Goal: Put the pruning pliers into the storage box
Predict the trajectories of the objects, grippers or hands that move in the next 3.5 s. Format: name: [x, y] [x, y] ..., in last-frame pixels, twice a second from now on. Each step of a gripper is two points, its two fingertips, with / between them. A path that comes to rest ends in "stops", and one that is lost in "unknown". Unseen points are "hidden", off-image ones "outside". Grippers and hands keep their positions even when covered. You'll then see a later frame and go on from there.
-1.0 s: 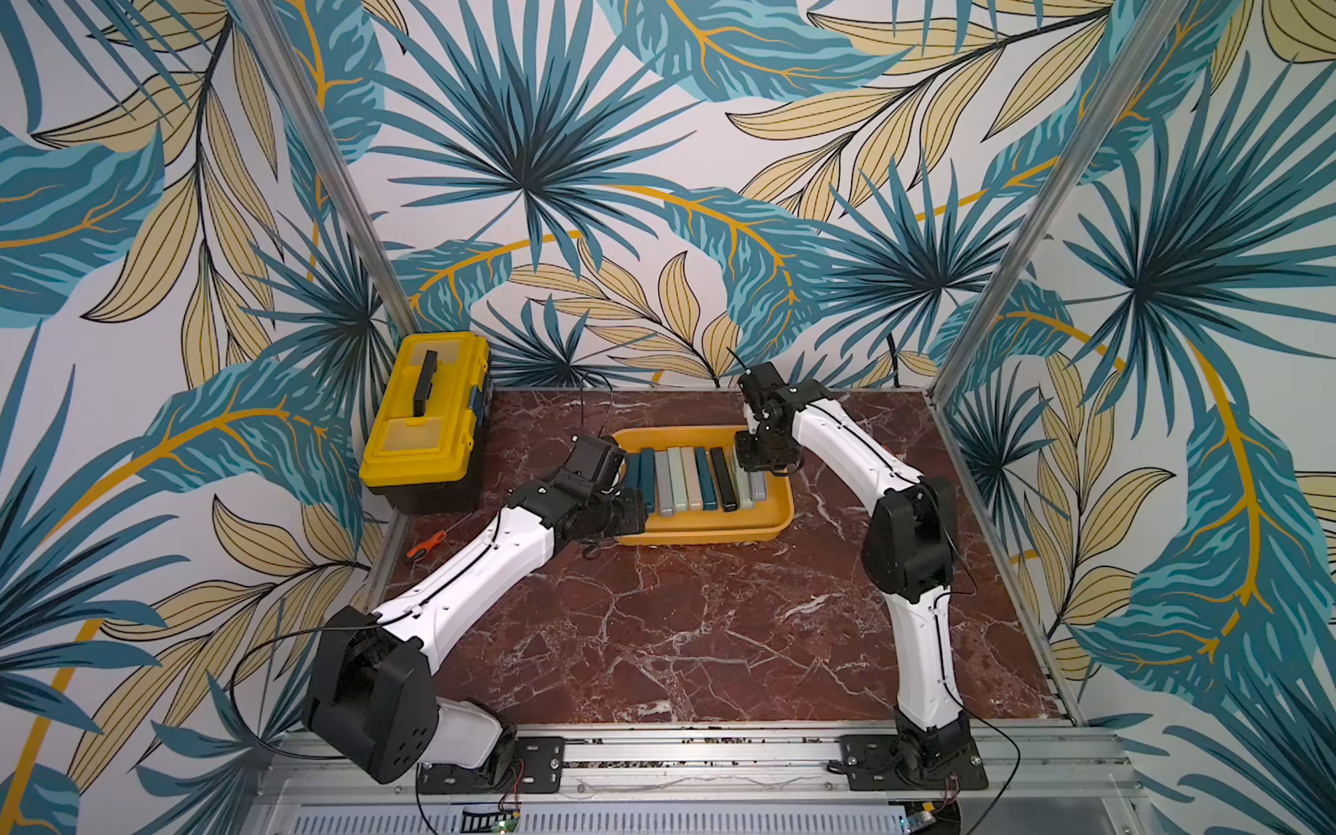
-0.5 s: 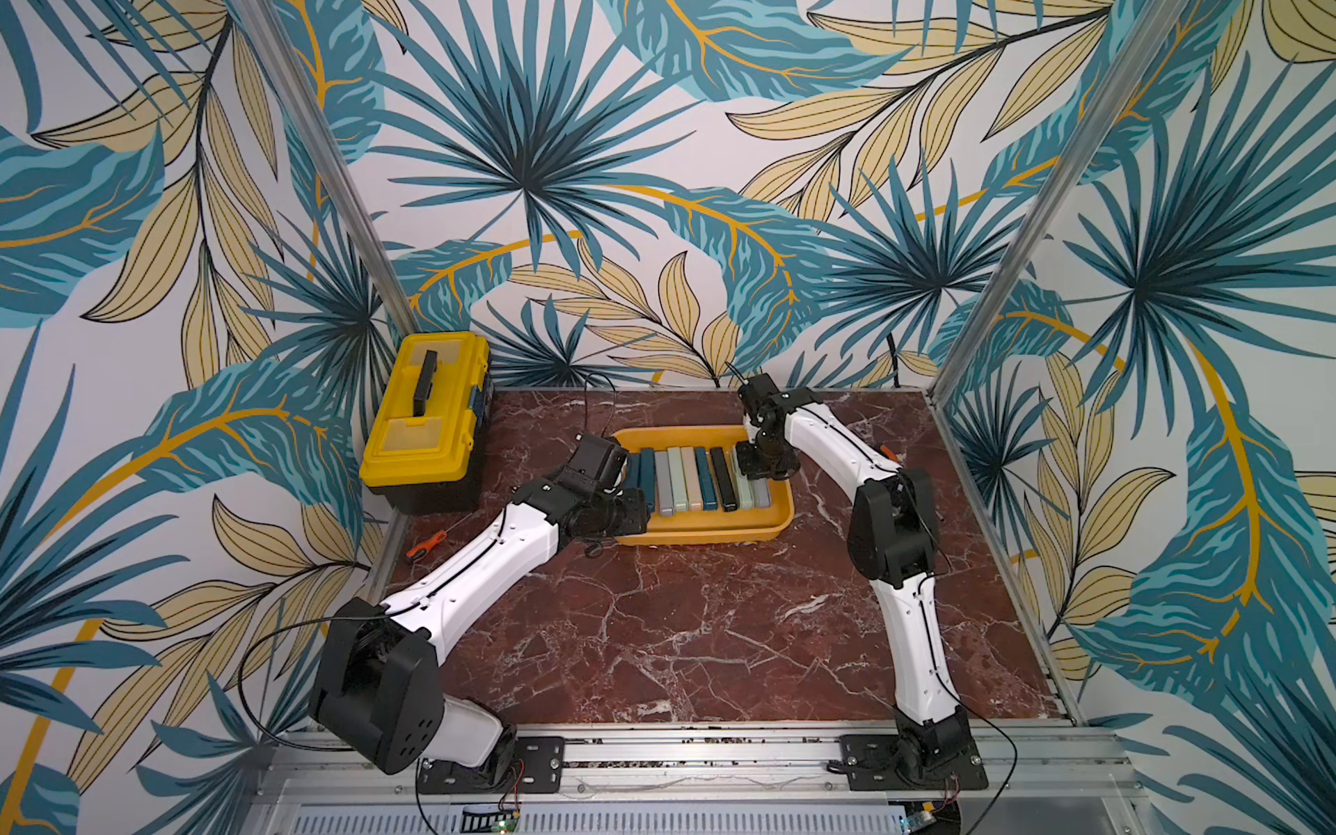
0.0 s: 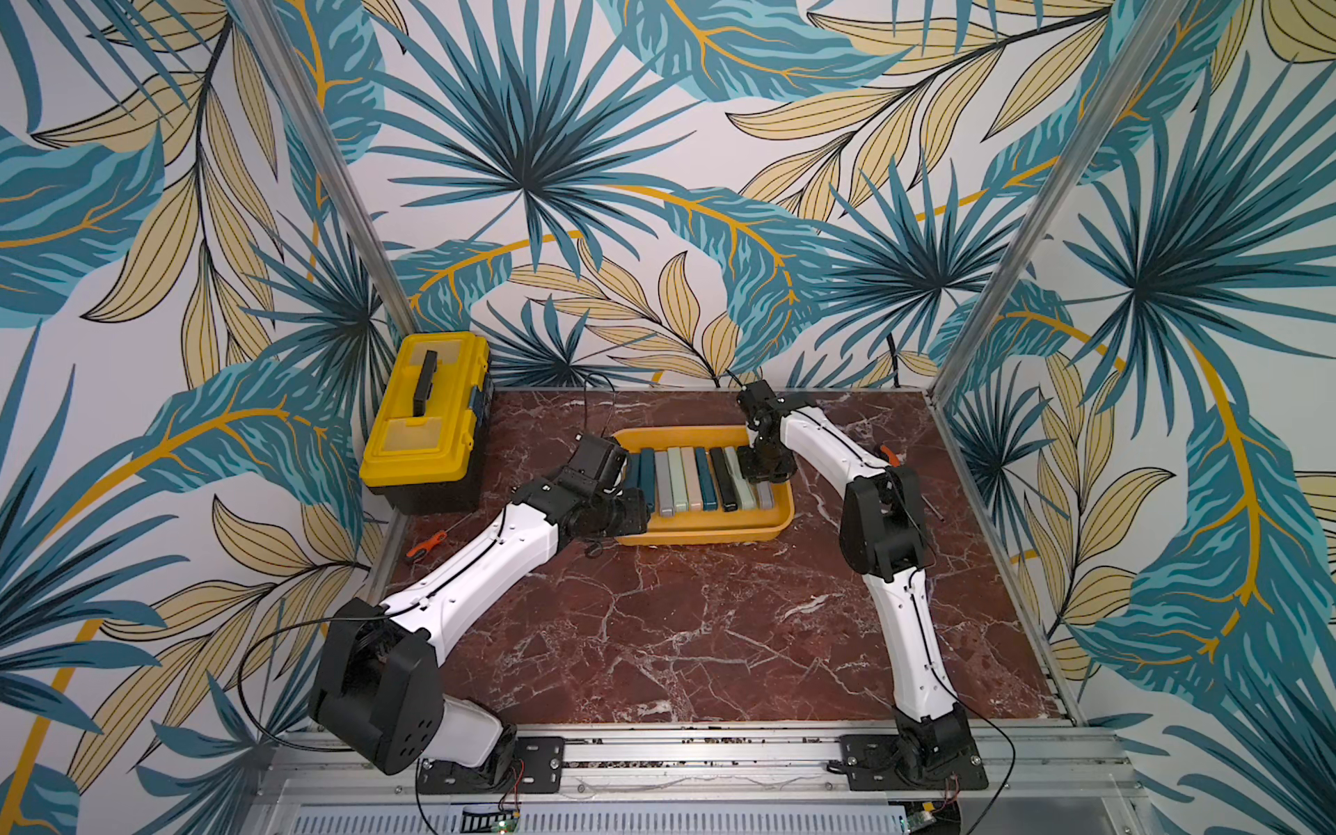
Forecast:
robot's left gripper: [623, 518]/[648, 515] [623, 518]/[648, 515] [621, 515]/[647, 512] [615, 513]/[641, 509] [606, 463]/[659, 462] [531, 492]/[583, 488] [499, 501]/[550, 500] [506, 496]/[556, 498]
robot's right gripper: [753, 480]/[765, 479] [751, 481]/[764, 479] [746, 480]/[767, 477] [760, 438]/[784, 437] [813, 451]/[848, 452] [829, 484]/[886, 489] [860, 503]/[915, 513] [844, 499]/[895, 506]

